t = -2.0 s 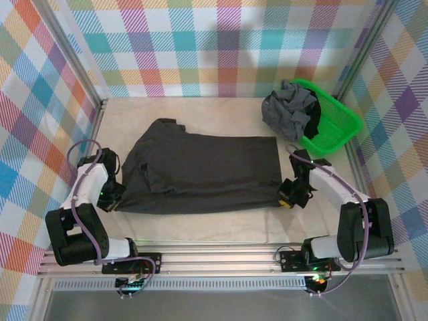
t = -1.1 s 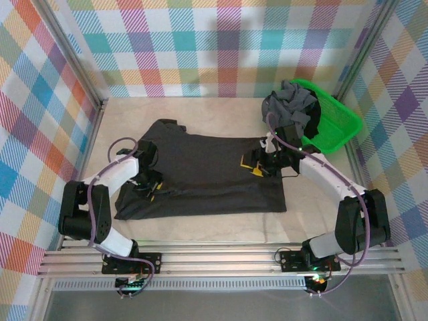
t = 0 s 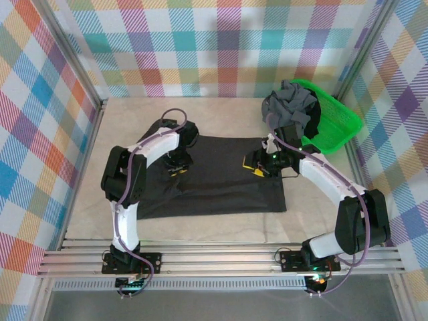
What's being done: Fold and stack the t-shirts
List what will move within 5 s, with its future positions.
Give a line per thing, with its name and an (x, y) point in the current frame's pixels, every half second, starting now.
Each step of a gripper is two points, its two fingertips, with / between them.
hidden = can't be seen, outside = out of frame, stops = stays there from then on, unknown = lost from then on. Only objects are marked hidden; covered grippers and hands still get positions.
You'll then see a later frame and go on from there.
dark grey t-shirt: (199, 175) (199, 175) (198, 175) (194, 184) (193, 186) stops
robot's left gripper: (174, 174)/(180, 172) (146, 188)/(149, 185) (137, 205)/(139, 203) (125, 213)/(129, 208) (151, 125)/(158, 120) (163, 130)/(169, 124) (166, 132)/(171, 126) (168, 133)/(169, 131) (162, 121)/(162, 121) (149, 127)/(149, 127) (145, 132)/(145, 132)
robot's right gripper: (244, 165)/(251, 170) (264, 183)/(269, 186) (266, 190)/(270, 194) (260, 204)/(267, 208) (251, 151)/(261, 155) (253, 154)/(262, 158) (253, 157)/(262, 162) (253, 155)/(262, 159) (266, 154)/(274, 157) (270, 151)/(276, 153) (273, 149)/(273, 149)

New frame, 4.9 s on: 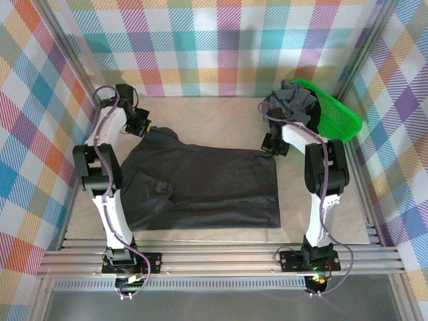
dark grey t-shirt: (193, 186) (193, 195) (193, 199) (193, 200) (193, 200) (193, 201) (193, 202) (192, 202) (193, 190) (194, 176) (193, 169)
robot's left gripper: (148, 128)/(148, 127) (128, 171)/(128, 171) (127, 213)/(127, 213) (130, 216)/(130, 216) (130, 199)/(133, 193) (122, 177)/(127, 168) (123, 179)/(128, 173) (119, 181)/(119, 181) (119, 181)/(119, 181) (114, 159)/(118, 152) (155, 176)/(163, 168)
robot's right gripper: (272, 152)/(272, 152) (275, 159)/(275, 159) (276, 186)/(276, 186) (276, 183)/(280, 185) (271, 179)/(273, 180) (273, 200)/(273, 200) (268, 180)/(271, 181) (268, 183)/(271, 185) (266, 174)/(269, 175) (258, 141)/(263, 143) (251, 143)/(260, 147)

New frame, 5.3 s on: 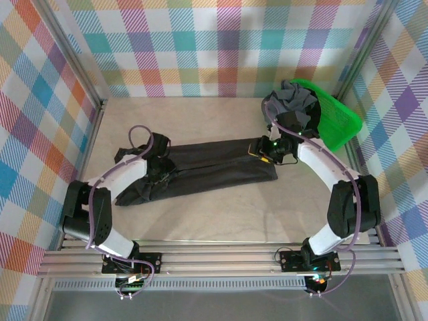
robot's left gripper: (166, 178)/(172, 172) (173, 178)/(173, 177) (182, 183)/(183, 183) (167, 183)/(171, 180) (153, 196)/(160, 193) (152, 193)/(152, 193) (143, 207)/(143, 206) (134, 204)/(140, 198) (131, 188)/(137, 182) (130, 185)/(138, 179) (132, 183)/(137, 180)
robot's right gripper: (250, 152)/(259, 156) (252, 154)/(260, 158) (252, 157)/(260, 161) (249, 158)/(257, 162) (239, 160)/(246, 164) (239, 160)/(246, 164) (239, 160)/(245, 165) stops

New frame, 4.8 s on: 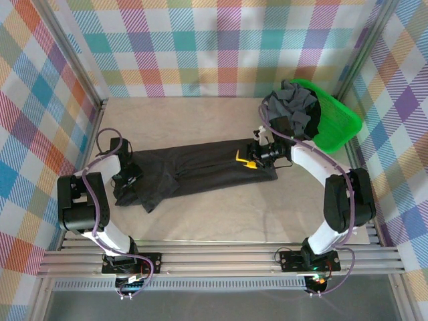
dark grey t-shirt: (193, 170) (193, 170) (193, 170) (193, 169) (196, 167) (200, 163) (216, 161) stops
robot's left gripper: (130, 184)/(138, 179) (132, 180)/(133, 179) (126, 167)/(127, 166) (118, 169)/(124, 166) (140, 180)/(143, 177) (149, 176)/(151, 174) (182, 129)/(185, 127) (202, 118)/(208, 112) (184, 168)/(192, 162) (192, 222)/(200, 217) (200, 219)/(200, 219)
robot's right gripper: (237, 158)/(243, 163) (236, 158)/(243, 162) (236, 157)/(242, 162) (238, 158)/(245, 162) (250, 143)/(254, 144) (257, 158)/(261, 158) (251, 202)/(256, 202) (223, 206)/(231, 208) (248, 215)/(259, 219) (243, 219)/(252, 222) (243, 215)/(243, 215)

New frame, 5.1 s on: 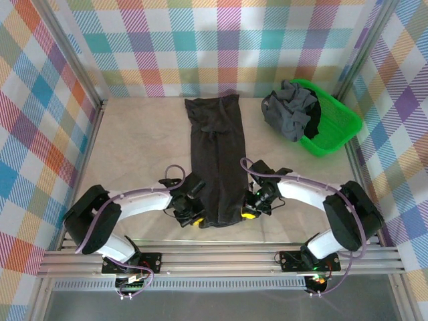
dark grey t-shirt: (219, 160) (218, 154) (216, 148) (215, 142) (215, 142) (215, 140) (219, 158) (221, 166) (221, 158) (221, 150) (221, 150)
robot's left gripper: (199, 221)/(199, 221) (195, 229)/(195, 229) (193, 173)/(193, 173) (187, 153)/(195, 144) (189, 190)/(196, 181) (195, 178)/(196, 178) (191, 192)/(191, 192) (187, 185)/(187, 184) (197, 123)/(197, 123) (191, 143)/(199, 134) (231, 180)/(239, 164)
robot's right gripper: (244, 215)/(244, 215) (249, 225)/(249, 225) (240, 166)/(240, 166) (233, 138)/(245, 146) (242, 172)/(252, 179) (241, 170)/(242, 171) (240, 189)/(240, 189) (243, 188)/(243, 188) (248, 134)/(248, 134) (253, 127)/(261, 134) (262, 158)/(270, 166)

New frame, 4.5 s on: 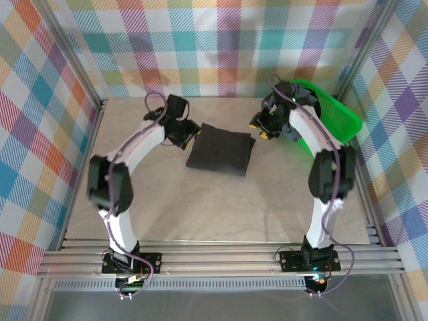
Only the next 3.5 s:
dark grey t-shirt: (221, 150) (221, 150) (204, 144) (160, 129) (149, 122) (137, 114) stops
robot's left gripper: (190, 143)/(199, 133) (231, 180)/(239, 164) (238, 168)/(238, 167) (171, 145)/(171, 144) (148, 129)/(148, 128) (155, 131)/(157, 118) (132, 127)/(153, 112) (121, 172)/(145, 166)
robot's right gripper: (253, 127)/(260, 133) (262, 158)/(270, 166) (265, 161)/(273, 169) (264, 162)/(271, 170) (260, 157)/(267, 164) (256, 150)/(263, 157) (272, 140)/(290, 152) (286, 170)/(310, 173)

